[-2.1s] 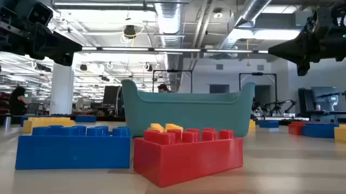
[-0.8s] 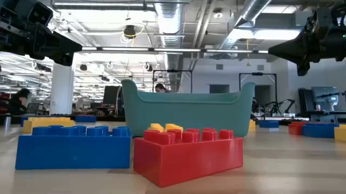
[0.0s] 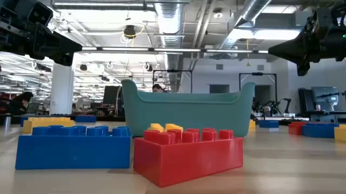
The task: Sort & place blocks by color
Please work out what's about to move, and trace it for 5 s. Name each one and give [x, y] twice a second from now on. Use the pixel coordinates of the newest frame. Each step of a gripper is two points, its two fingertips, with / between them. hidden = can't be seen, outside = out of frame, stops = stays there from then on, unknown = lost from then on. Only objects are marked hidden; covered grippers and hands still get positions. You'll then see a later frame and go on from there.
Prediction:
robot's left gripper: [79, 48]/[79, 48] [79, 48]/[79, 48] [79, 48]/[79, 48] [79, 48]/[79, 48] [82, 48]/[82, 48] [91, 46]/[91, 46] [94, 54]/[96, 52] [68, 85]/[75, 83] [48, 109]/[57, 106] [42, 120]/[50, 119] [55, 111]/[63, 108]

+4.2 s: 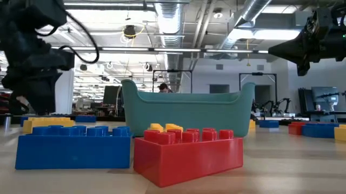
blue block: [30, 122] [30, 122] [29, 122] [29, 122] [81, 63] [128, 22] [152, 47] hidden hidden hidden hidden
robot's left gripper: [44, 115]/[52, 113] [44, 119]/[51, 118] [53, 114]/[61, 112] [42, 128]/[48, 132] [106, 46]/[109, 42] [131, 25]/[132, 20] [167, 57]/[167, 52] [180, 60]/[180, 46] [188, 35]/[188, 19] [182, 39]/[181, 24] [181, 41]/[182, 27]

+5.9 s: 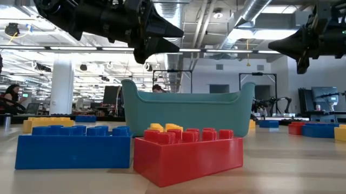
yellow block: [247, 124] [247, 124] [247, 124] [247, 124] [247, 124] [247, 124] [247, 124] [247, 124] [237, 110] [210, 80] [189, 77]
robot's left gripper: [180, 47]/[183, 34] [180, 46]/[183, 32] [181, 40]/[185, 24] [159, 11]/outside [148, 8]/outside outside [115, 2]/outside [115, 3]/outside [116, 7]/outside stops
robot's right gripper: [268, 47]/[268, 48] [268, 47]/[268, 49] [267, 55]/[267, 57] [268, 45]/[268, 47] [256, 62]/[257, 63] [244, 85]/[254, 87] [238, 114]/[249, 116] [239, 129]/[250, 128] [237, 118]/[241, 118] [207, 70]/[210, 74] [183, 78]/[189, 82]

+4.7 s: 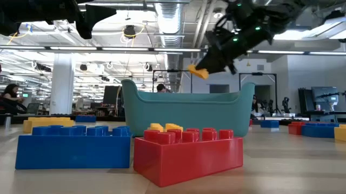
yellow block: [198, 72] [184, 81] hidden hidden hidden hidden hidden hidden hidden hidden hidden
robot's left gripper: [116, 9]/outside [116, 9]/outside [116, 10]/outside [113, 42]/[117, 32] [114, 58]/[119, 47] [94, 71]/[105, 70] [91, 95]/[103, 96] [84, 109]/[97, 111] [84, 111]/[98, 113] [89, 113]/[102, 113] [92, 105]/[101, 104]
robot's right gripper: [195, 69]/[198, 73] [180, 77]/[186, 82] [183, 65]/[190, 72] [198, 39]/[201, 49] [217, 51]/[220, 59] [217, 53]/[220, 60] [217, 51]/[220, 59] [217, 51]/[220, 59] [217, 48]/[219, 56] [217, 48]/[219, 56] [216, 42]/[217, 51]

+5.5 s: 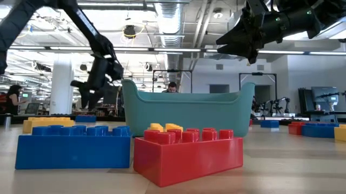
blue block: [85, 119] [92, 119] stops
red block: hidden [102, 119] [104, 119] [108, 119] [108, 119] [108, 119] [108, 119] [108, 119] [108, 119] [118, 85] [71, 30]
robot's left gripper: [83, 109]/[88, 111] [84, 115]/[88, 116] [112, 108]/[115, 108] [122, 107]/[130, 108] [123, 100]/[131, 100] [112, 104]/[123, 103] [105, 105]/[118, 105] [103, 118]/[116, 118] [103, 122]/[113, 122] [119, 87]/[122, 87] [80, 39]/[78, 33]

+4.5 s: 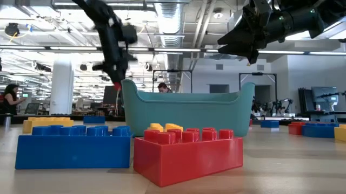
red block: [118, 85] [71, 30] hidden hidden hidden hidden hidden hidden hidden hidden hidden
robot's left gripper: [119, 87]/[122, 87] [80, 39]/[78, 33] outside outside [69, 17]/outside outside outside [119, 13]/[118, 9] stops
robot's right gripper: [217, 42]/[218, 51] [217, 42]/[218, 51] [217, 42]/[218, 51] [217, 42]/[218, 51] [217, 41]/[218, 50] [216, 51]/[218, 58] [230, 80]/[237, 83] [238, 110]/[248, 111] [234, 119]/[244, 120] [231, 124]/[238, 125] [233, 113]/[237, 114]

